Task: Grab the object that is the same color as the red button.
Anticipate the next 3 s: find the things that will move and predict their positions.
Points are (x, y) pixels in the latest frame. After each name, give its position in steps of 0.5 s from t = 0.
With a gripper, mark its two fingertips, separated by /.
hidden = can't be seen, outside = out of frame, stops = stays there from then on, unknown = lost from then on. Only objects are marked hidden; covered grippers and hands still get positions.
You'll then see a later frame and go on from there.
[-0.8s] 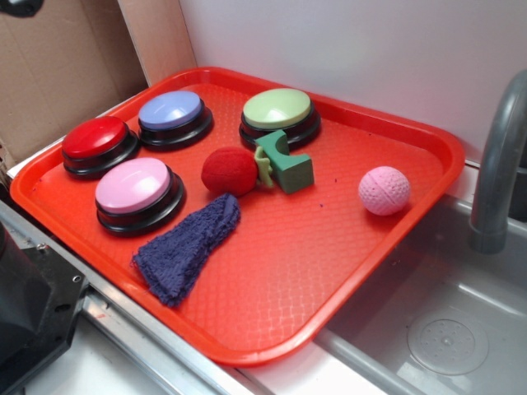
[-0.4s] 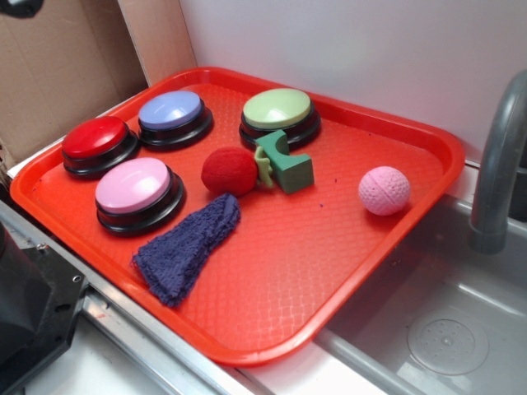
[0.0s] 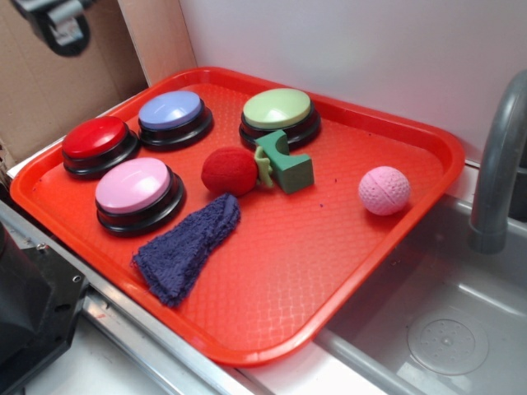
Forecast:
red plush strawberry: (236, 170) (235, 170) (234, 169) (234, 169) (231, 166) (222, 154) (205, 127)
robot's right gripper: (50, 23)/(79, 47) (150, 81)/(168, 117) (201, 136)/(218, 174) (222, 166)/(238, 204) (228, 171)/(242, 197) (213, 174)/(228, 192) (187, 108)/(208, 120)

